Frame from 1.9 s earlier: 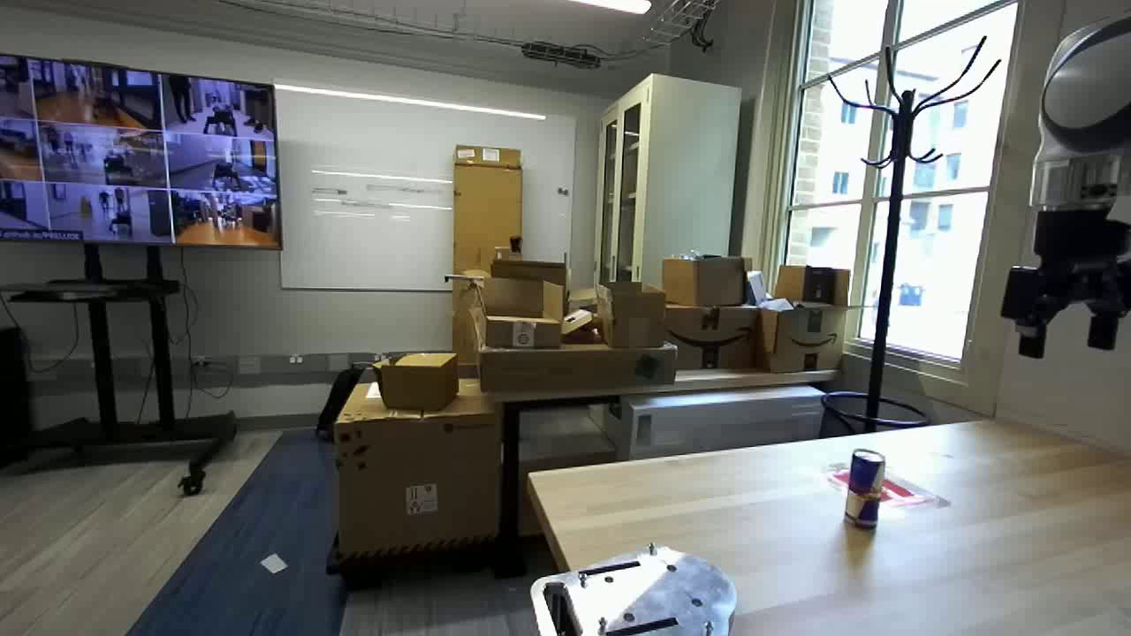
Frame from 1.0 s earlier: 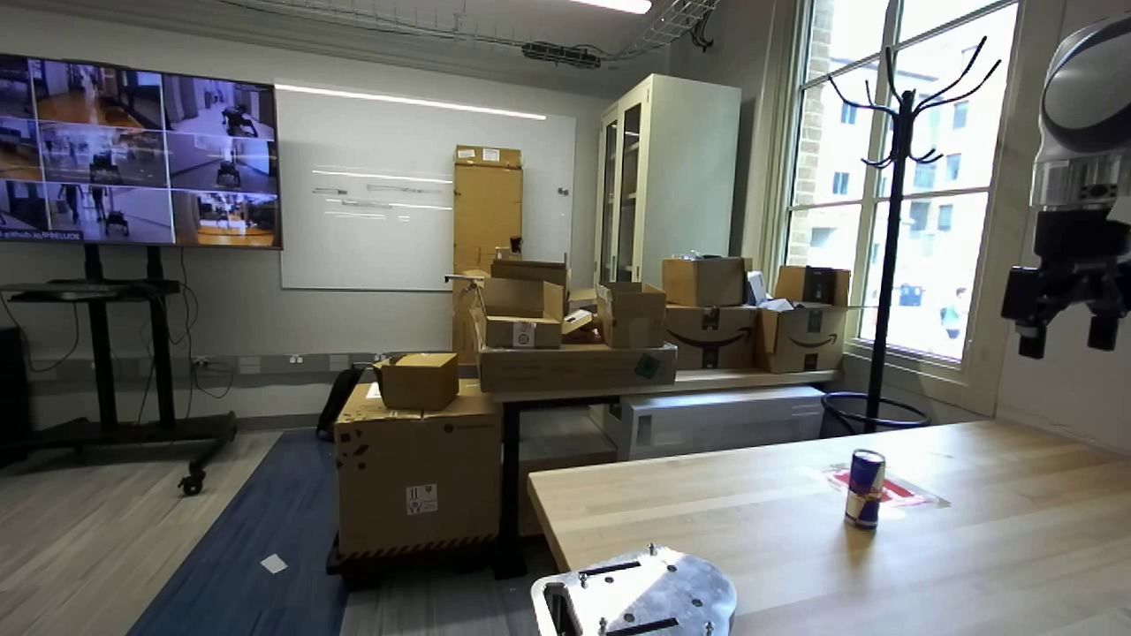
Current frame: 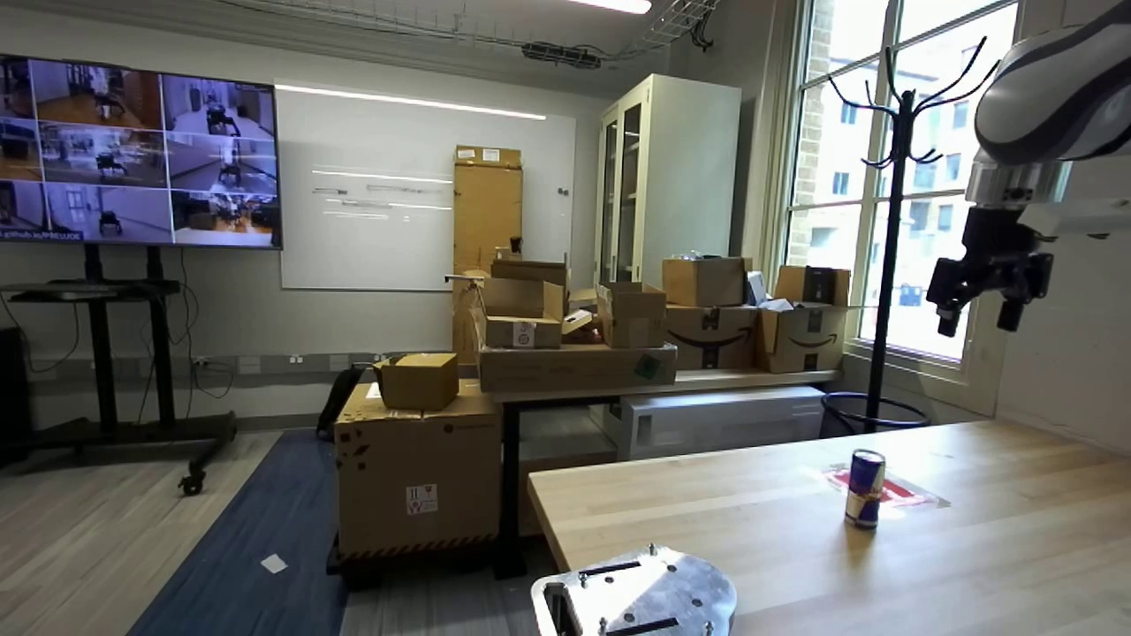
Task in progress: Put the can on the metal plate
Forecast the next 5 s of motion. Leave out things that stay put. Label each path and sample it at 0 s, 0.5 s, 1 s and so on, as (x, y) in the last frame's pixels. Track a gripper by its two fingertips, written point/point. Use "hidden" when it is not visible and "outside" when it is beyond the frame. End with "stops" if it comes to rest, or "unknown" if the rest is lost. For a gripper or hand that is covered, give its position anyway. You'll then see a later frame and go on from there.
blue and silver Red Bull can: (864, 488) (864, 488) (864, 488) (864, 488) (864, 488) (864, 488) (864, 488) (864, 488) (866, 488) (869, 483) (876, 446)
gripper: (1001, 329)/(949, 336) (943, 352)/(895, 358) (916, 385)/(869, 388) (905, 407)/(858, 407) (897, 434)/(852, 435) (896, 457)/(850, 458) (894, 460)/(849, 461) (890, 469)/(846, 470) (887, 475)/(852, 476) (884, 474)/(856, 475) (891, 433)/(864, 434)

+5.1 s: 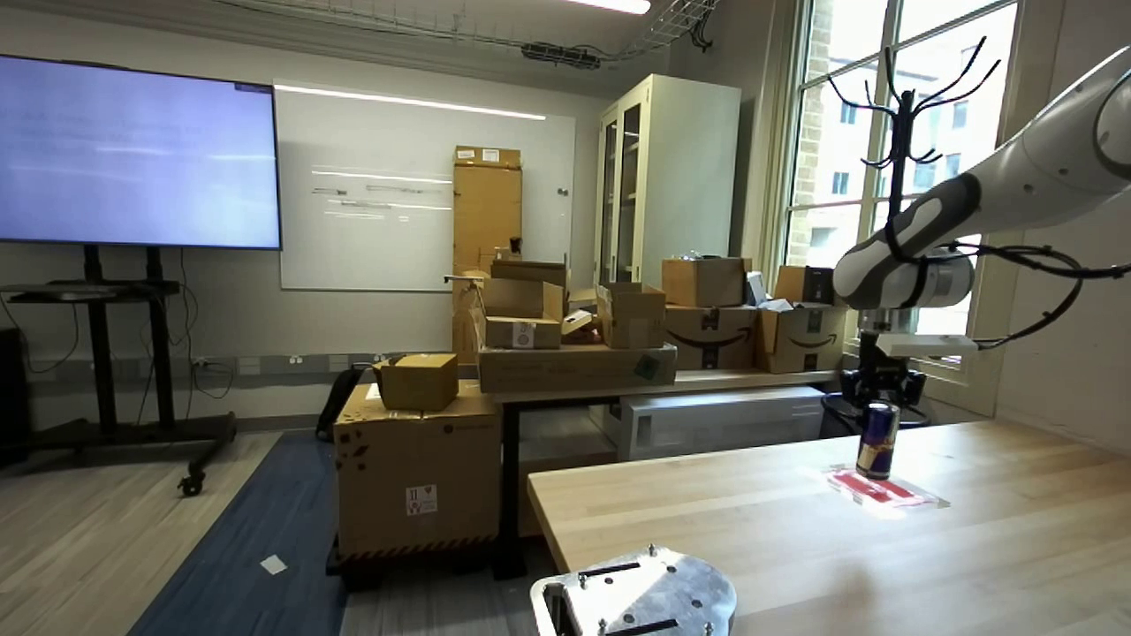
blue and silver Red Bull can: (877, 440) (853, 402) (799, 415) (734, 459) (699, 492) (672, 521) (652, 514) (649, 517) (657, 525) stops
gripper: (892, 426)/(865, 428) (868, 385)/(842, 387) (810, 395)/(786, 400) (740, 434)/(720, 445) (704, 468)/(687, 486) (677, 492)/(660, 512) (656, 488)/(639, 506) (655, 491)/(637, 508) (664, 497)/(646, 514) stops

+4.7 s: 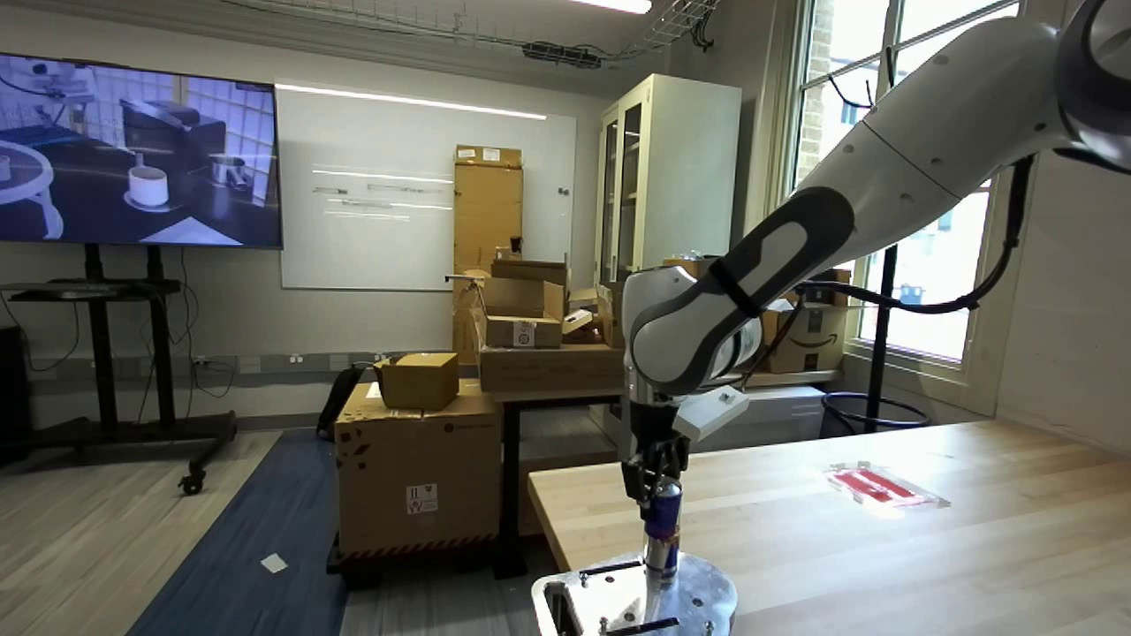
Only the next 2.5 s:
gripper: (667, 501)/(649, 519) (672, 504)/(651, 525) (679, 480)/(651, 508) (722, 398)/(690, 418) (847, 369)/(808, 382) (864, 372)/(824, 384)

